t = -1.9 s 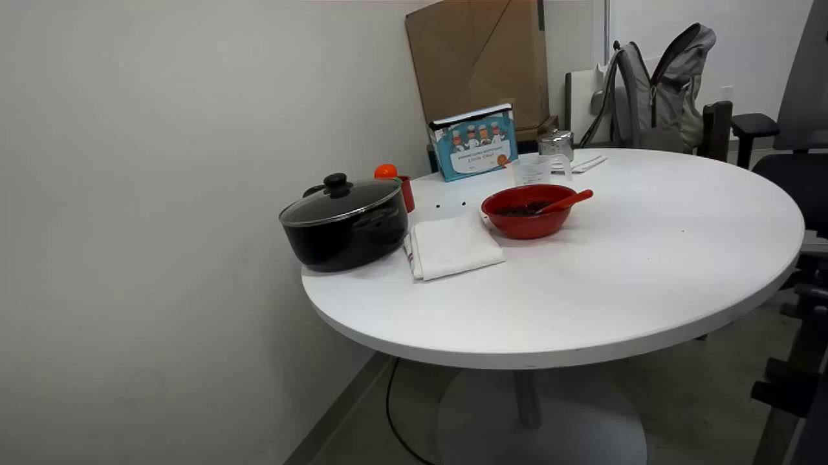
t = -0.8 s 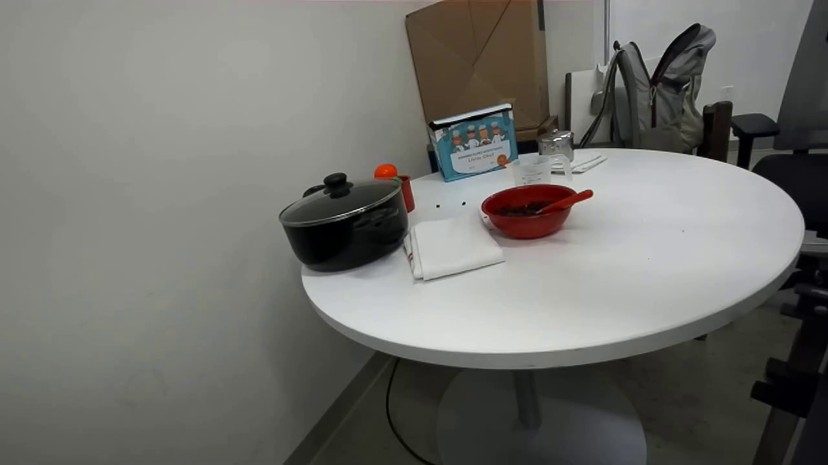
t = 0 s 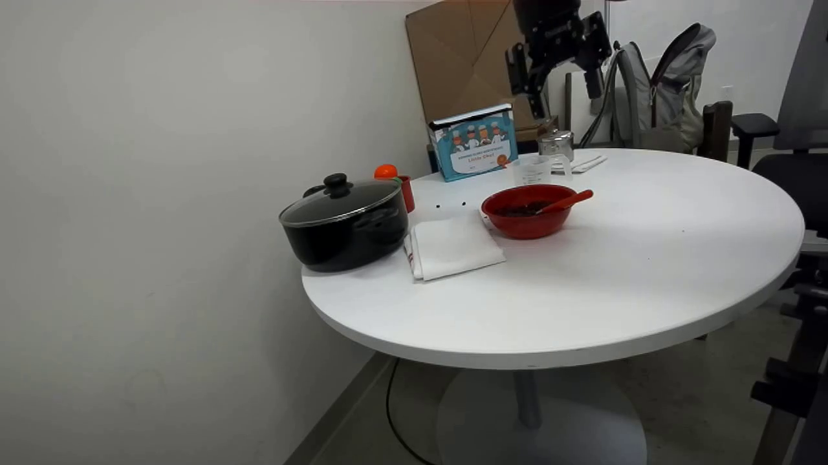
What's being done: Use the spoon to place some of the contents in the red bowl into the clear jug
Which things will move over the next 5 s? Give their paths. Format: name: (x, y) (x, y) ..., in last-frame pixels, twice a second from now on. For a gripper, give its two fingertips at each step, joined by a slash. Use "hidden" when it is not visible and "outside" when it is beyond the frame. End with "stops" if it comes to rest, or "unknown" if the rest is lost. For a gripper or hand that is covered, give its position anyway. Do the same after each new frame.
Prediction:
gripper: (593, 99)/(546, 122) (573, 129)/(531, 152) (586, 153)/(548, 178) (592, 159)/(555, 185) (597, 174)/(561, 202) (596, 190)/(567, 214) (585, 206)/(577, 213) (583, 206)/(575, 212) (579, 203)/(572, 210) (581, 203)/(575, 209) (594, 191)/(589, 198)

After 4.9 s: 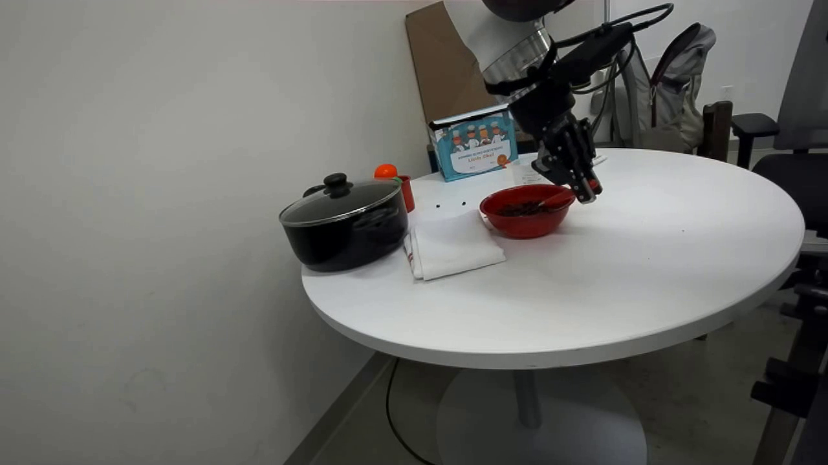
red-handled spoon: (551, 200) (547, 183) (530, 163) (527, 148) (535, 143) (545, 142) (550, 143) (552, 144) (549, 145) (544, 147) (538, 151)
spoonful of dark beans: (514, 209) (509, 194) (495, 172) (496, 155) (509, 150) (521, 151) (527, 152) (530, 154) (532, 156) (529, 158) (526, 163)
gripper: (593, 194)/(588, 201) (592, 176)/(586, 183) (572, 160)/(566, 166) (560, 140)/(554, 146) (570, 140)/(563, 145) (578, 138)/(571, 144) (583, 139)/(575, 145) (585, 140)/(576, 145) (582, 141)/(572, 145) (571, 139)/(561, 143) (566, 146)/(555, 150)

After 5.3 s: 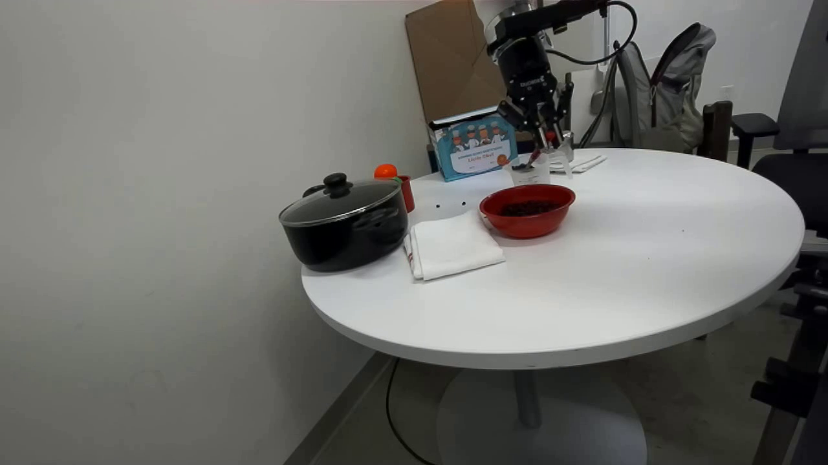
red-handled spoon: (533, 155) (526, 159) (519, 163) (511, 163) (502, 164) (486, 160) (469, 156) (460, 145) (458, 124) (481, 114) (534, 118)
clear measuring jug: (534, 173) (526, 174) (518, 175) (511, 177) (503, 179) (488, 184) (473, 189) (466, 192) stops
spoonful of dark beans: (523, 167) (518, 174) (513, 180) (507, 185) (500, 190) (487, 196) (474, 203) (469, 206) stops
gripper: (559, 148)/(549, 152) (550, 151)/(539, 154) (538, 157)/(528, 160) (530, 159)/(519, 160) (518, 155)/(508, 155) (512, 151)/(502, 151) (488, 144)/(477, 144) (482, 131)/(471, 131) (486, 111)/(477, 113) (515, 100)/(507, 104) (579, 103)/(573, 108)

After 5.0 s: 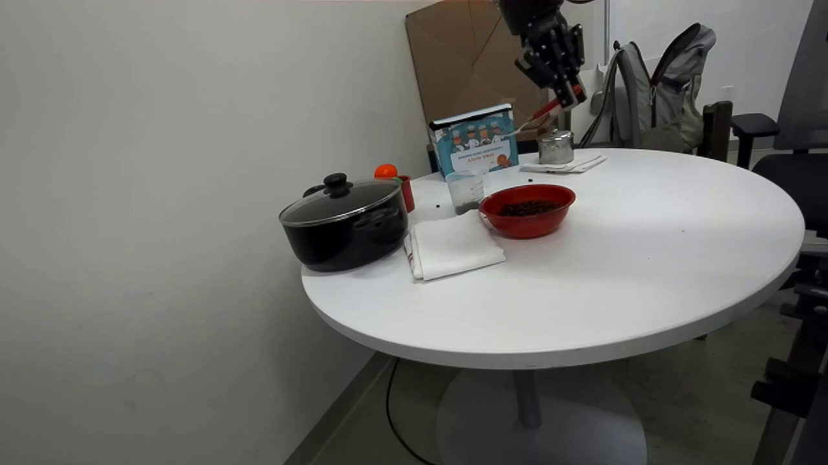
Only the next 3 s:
red-handled spoon: (534, 118) (631, 150) (597, 165) (553, 179) (529, 202) (528, 209) (528, 211)
gripper: (579, 103)/(573, 108) (696, 132)/(691, 139) (661, 154)/(656, 161) (600, 171)/(594, 178) (572, 193)/(566, 200) (570, 189)/(558, 204) (551, 148)/(525, 175)

